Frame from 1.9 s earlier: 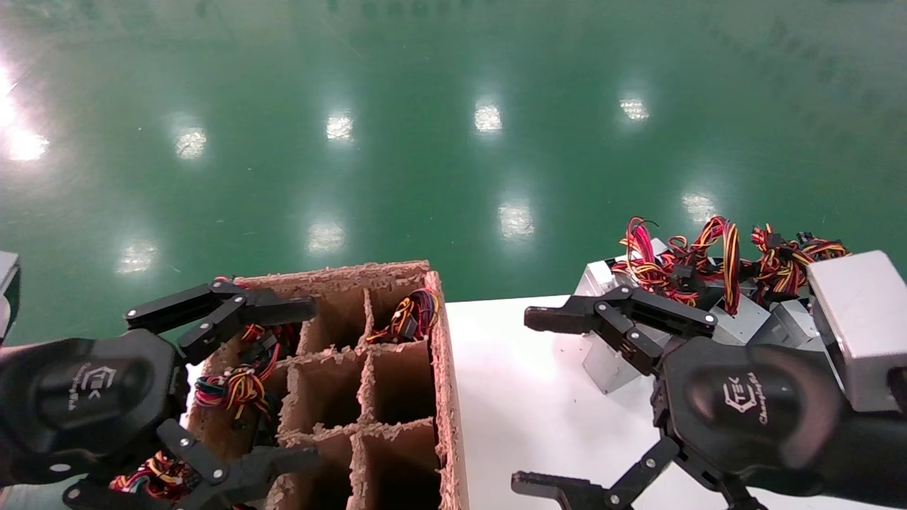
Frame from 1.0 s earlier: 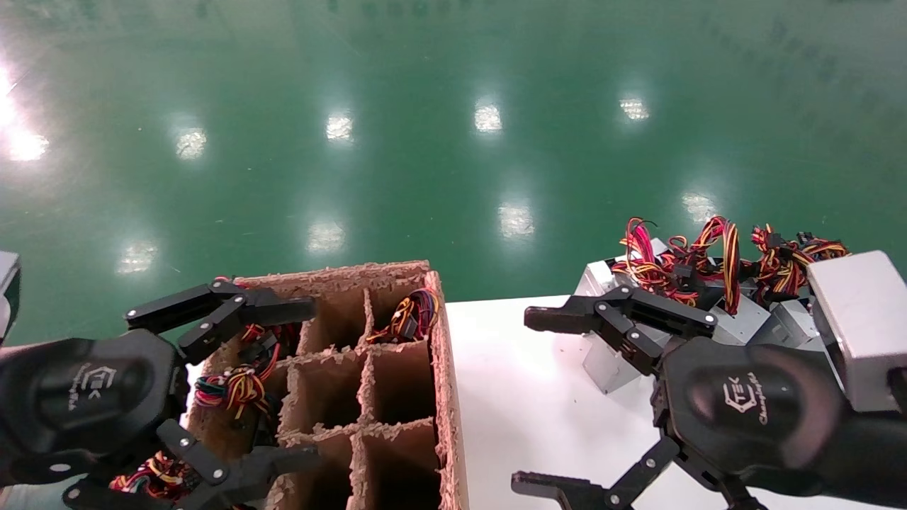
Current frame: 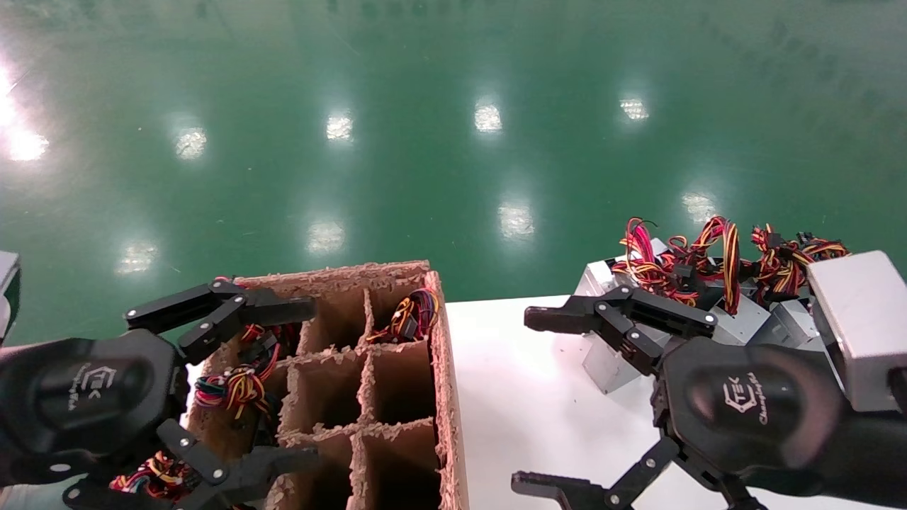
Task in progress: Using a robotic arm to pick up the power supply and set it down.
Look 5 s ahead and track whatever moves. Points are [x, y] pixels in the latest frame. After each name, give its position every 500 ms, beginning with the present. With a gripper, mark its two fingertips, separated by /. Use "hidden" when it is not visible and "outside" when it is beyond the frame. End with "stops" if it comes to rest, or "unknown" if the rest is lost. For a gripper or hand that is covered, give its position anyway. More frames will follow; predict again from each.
robot's left gripper: [258, 456]/[260, 325] [258, 456]/[260, 325] [258, 456]/[260, 325] [265, 445]/[266, 331] [280, 416]/[279, 349] [286, 390]/[286, 369] [287, 383]/[287, 377] stops
robot's right gripper: [524, 459]/[533, 337] [524, 459]/[533, 337] [524, 459]/[533, 337] [516, 454]/[527, 337] [407, 413]/[428, 325] [289, 417]/[312, 340] [245, 433]/[268, 355] [218, 416]/[245, 349] [201, 410]/[220, 369] [197, 393]/[206, 374] [187, 370]/[196, 353]

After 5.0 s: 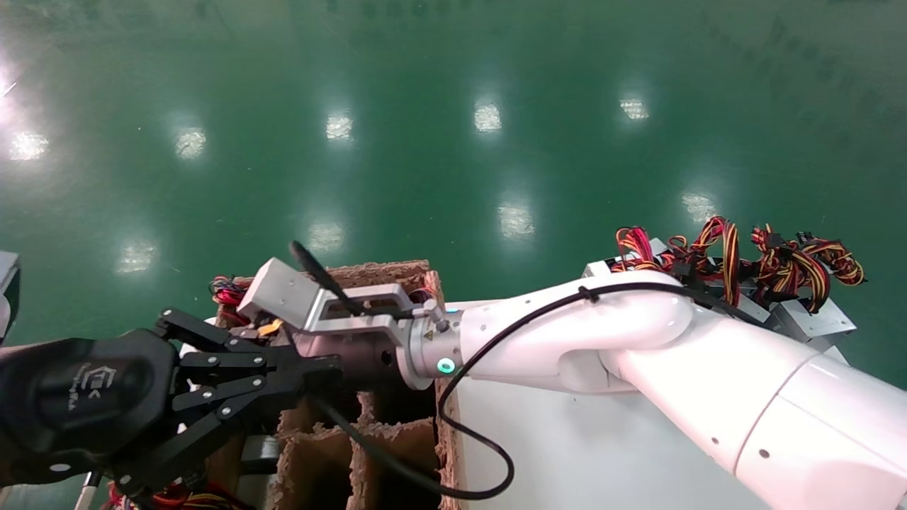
grey power supply with colored wires: [261, 429] [259, 395] [260, 321] [301, 214] [472, 203] [644, 192] [798, 240] [843, 306] [824, 357] [805, 409] [746, 406]
robot's right gripper: [187, 370]/[196, 353] [166, 315]/[179, 301] [169, 154]/[184, 147] outside outside outside outside outside outside outside [823, 320]/[828, 319]

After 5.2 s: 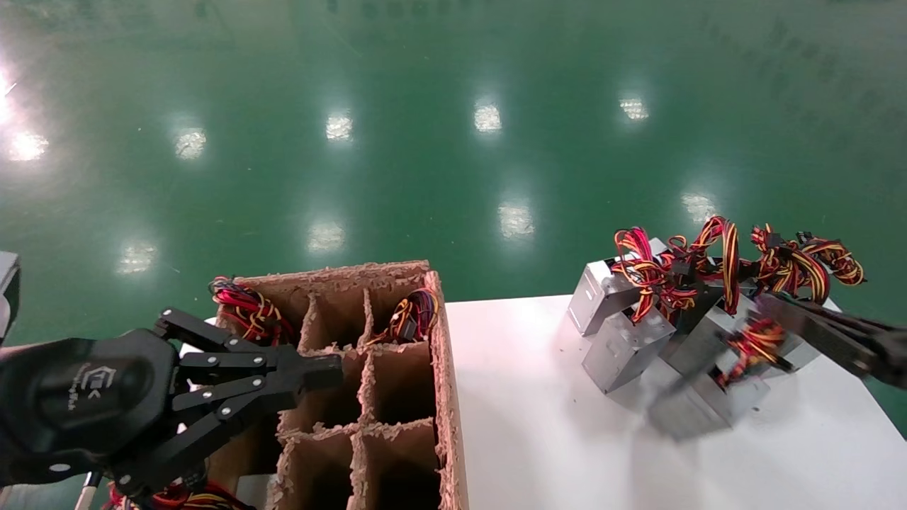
grey power supply with colored wires: [711, 391] [690, 367] [672, 357] stops
robot's left gripper: [287, 383]/[287, 377] [287, 383]/[287, 377] [287, 383]/[287, 377] [287, 383]/[287, 377] [287, 383]/[287, 377] [287, 383]/[287, 376] [286, 391]/[286, 369] [279, 418]/[279, 347] [265, 446]/[266, 330] [258, 455]/[260, 325] [258, 456]/[260, 325]
robot's right gripper: [789, 304]/[794, 303] [743, 270]/[748, 269] [699, 266]/[704, 266] [701, 258]/[709, 257] [682, 214]/[706, 205] [612, 176]/[654, 147] [543, 193]/[587, 137] [507, 280]/[540, 193] [513, 411]/[528, 296] [528, 473]/[535, 349] [525, 463]/[534, 340]

